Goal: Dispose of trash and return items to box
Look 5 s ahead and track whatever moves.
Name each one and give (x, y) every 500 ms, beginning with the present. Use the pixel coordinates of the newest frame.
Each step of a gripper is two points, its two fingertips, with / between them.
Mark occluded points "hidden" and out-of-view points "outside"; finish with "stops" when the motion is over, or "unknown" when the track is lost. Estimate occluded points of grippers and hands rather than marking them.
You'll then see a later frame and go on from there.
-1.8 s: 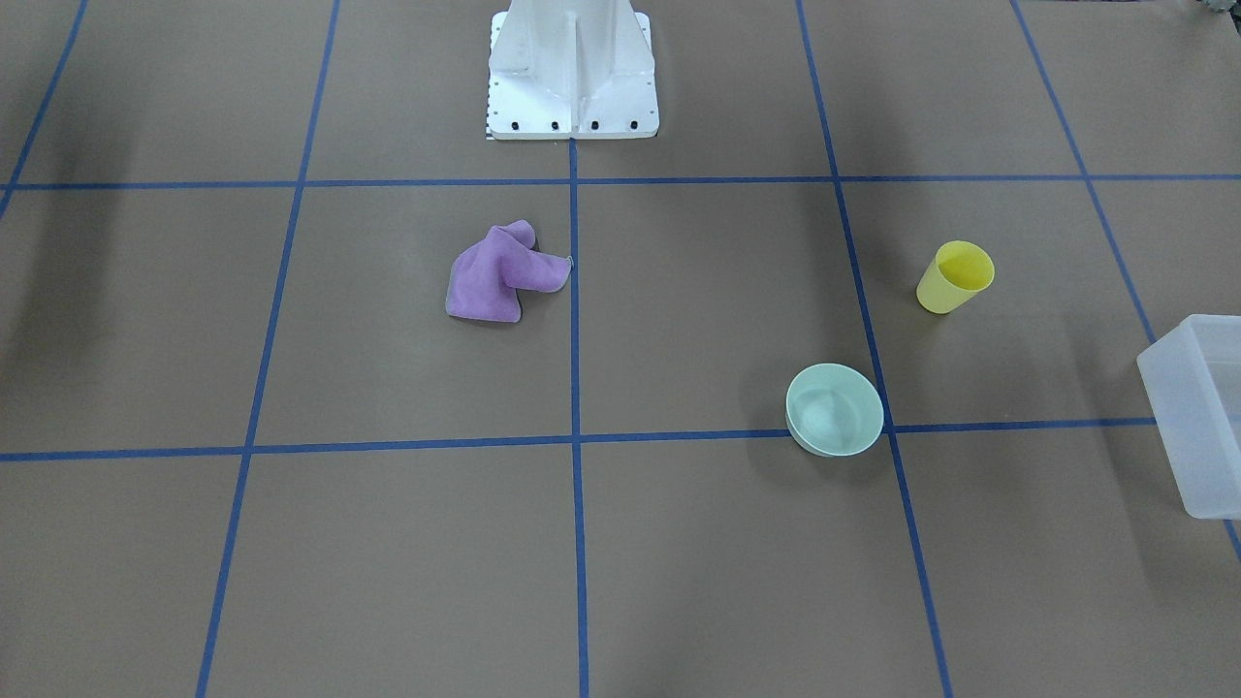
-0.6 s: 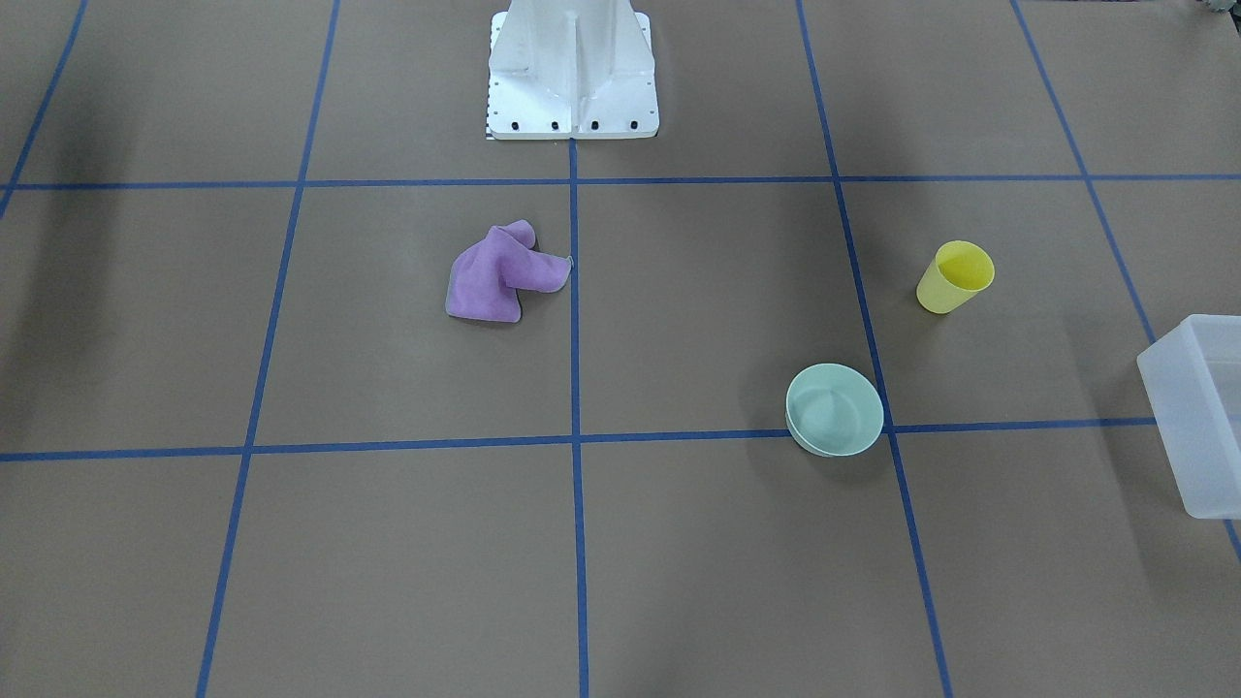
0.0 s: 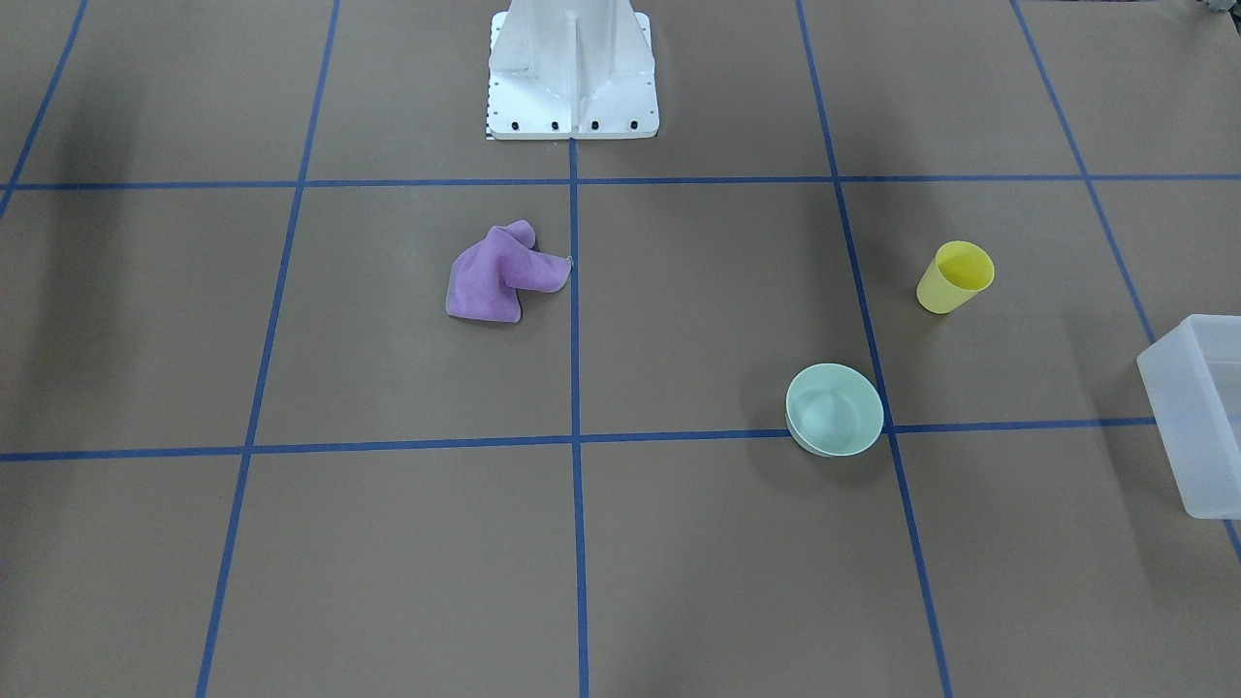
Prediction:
yellow cup: (954, 277) (954, 277) (954, 277) (954, 277) (954, 277) (966, 272) (980, 266) (1130, 283) hidden hidden hidden
robot's left gripper: outside outside/(1226, 226) (1141, 260)/(1079, 247) (1057, 273)/(997, 263) (1016, 278)/(971, 272) (987, 279)/(973, 276) (1004, 269)/(1003, 269) (1196, 289)/(1194, 289) outside outside outside
robot's right gripper: outside outside (92, 258)/(4, 263) (108, 259)/(20, 264) (109, 261)/(21, 265) (110, 261)/(22, 265) (110, 261)/(23, 266) (114, 261)/(27, 266) stops

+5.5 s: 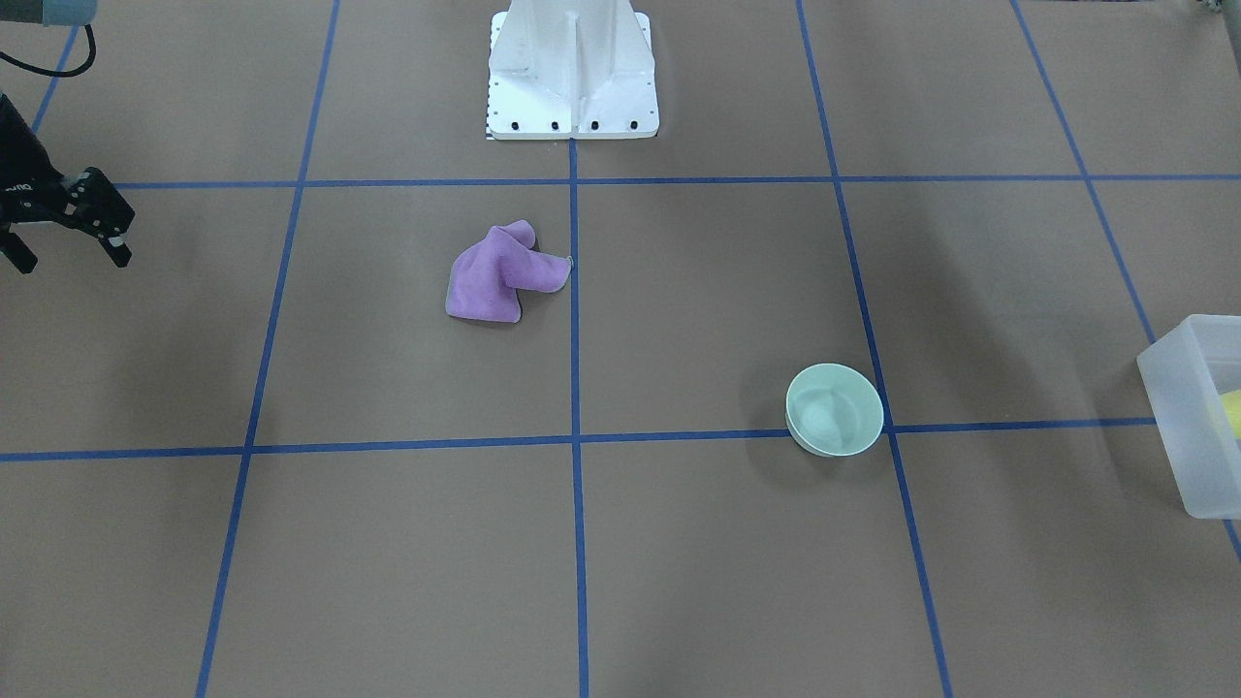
mint green bowl: (834, 409) (834, 409) (834, 409) (834, 409) (834, 409) (830, 408) (818, 405) (805, 402) hidden hidden hidden
robot's left gripper: outside outside outside/(1180, 344) (1005, 368)/(937, 366) (903, 390)/(839, 394) (886, 407)/(827, 410) (840, 411)/(822, 411) (832, 408)/(830, 409) (936, 401)/(934, 401) (1184, 390)/(1182, 390) outside

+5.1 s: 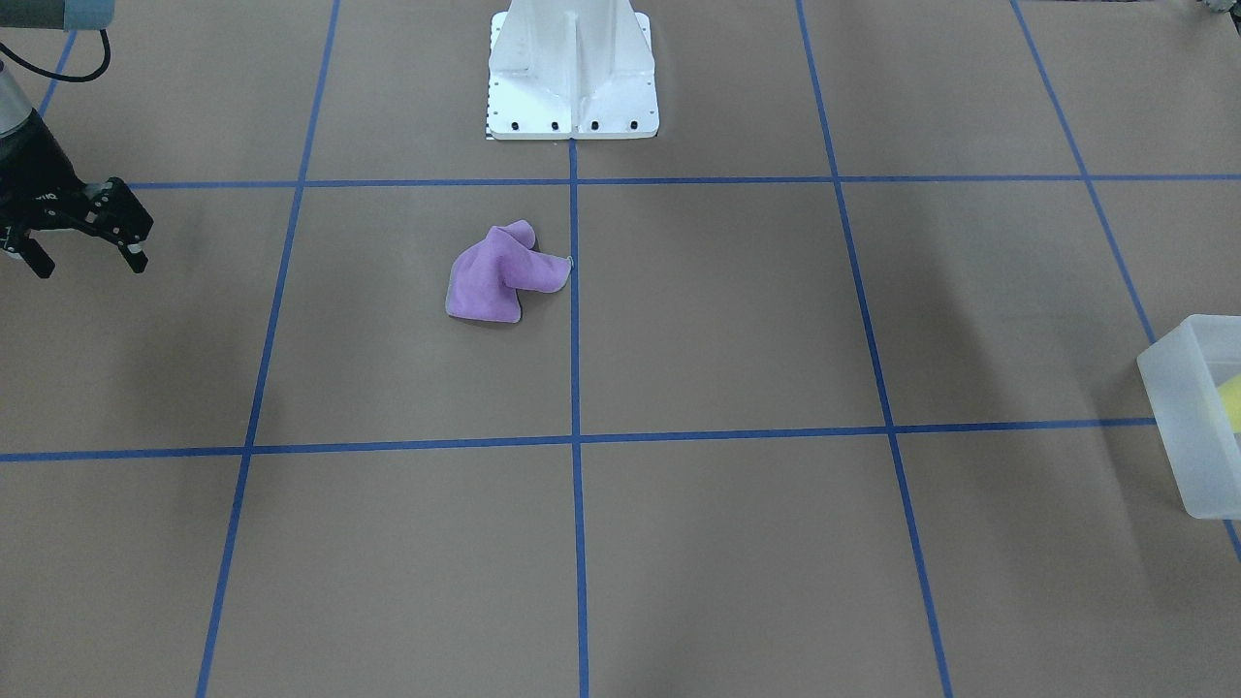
robot's right gripper: (140, 269)/(53, 273) (142, 268)/(56, 273) (143, 269)/(56, 274) (142, 270)/(55, 275) (145, 272)/(57, 277) (154, 272)/(68, 276) (232, 276)/(152, 281) (391, 263)/(316, 262) (488, 222)/(420, 218) (510, 228)/(464, 225) (514, 235)/(472, 231)

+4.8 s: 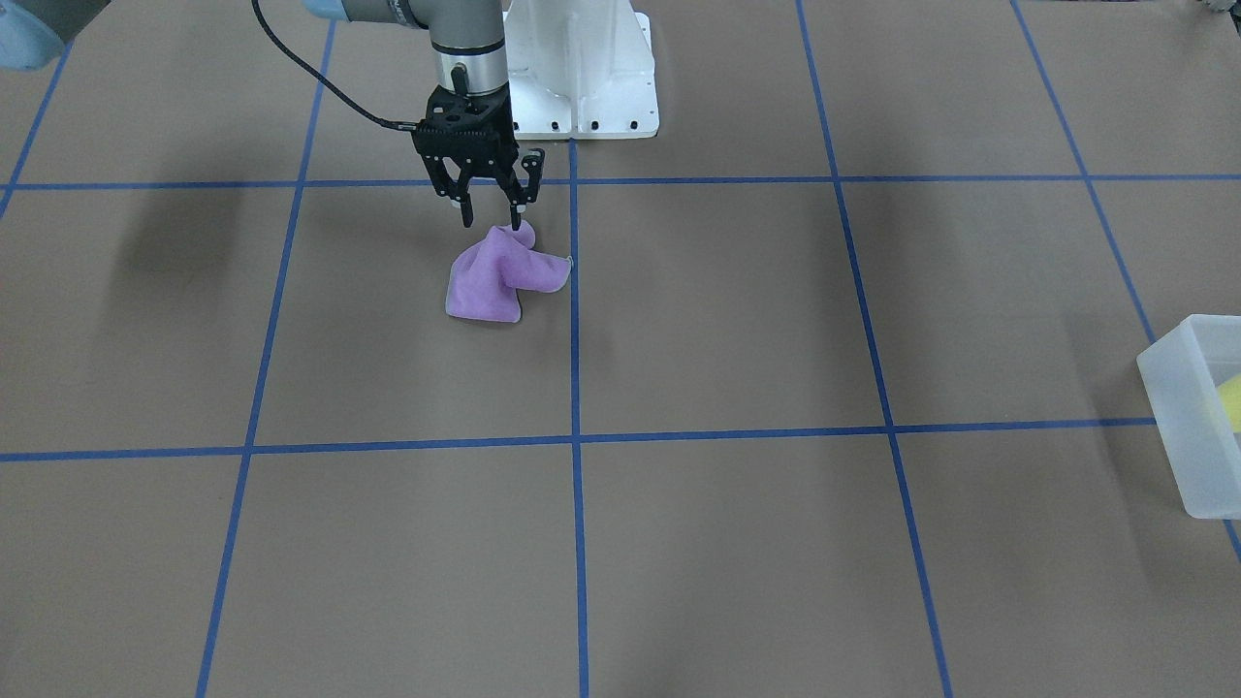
purple cloth: (502, 273) (502, 273) (502, 274) (502, 275) (435, 276) (271, 278) (107, 280) (4, 281) hidden hidden hidden
robot's right gripper: (515, 232)/(472, 229) (508, 239)/(476, 237) (507, 243)/(478, 241) (496, 246)/(491, 246) (481, 246)/(479, 246) (330, 278)/(327, 278) (43, 284)/(39, 284) outside outside outside outside

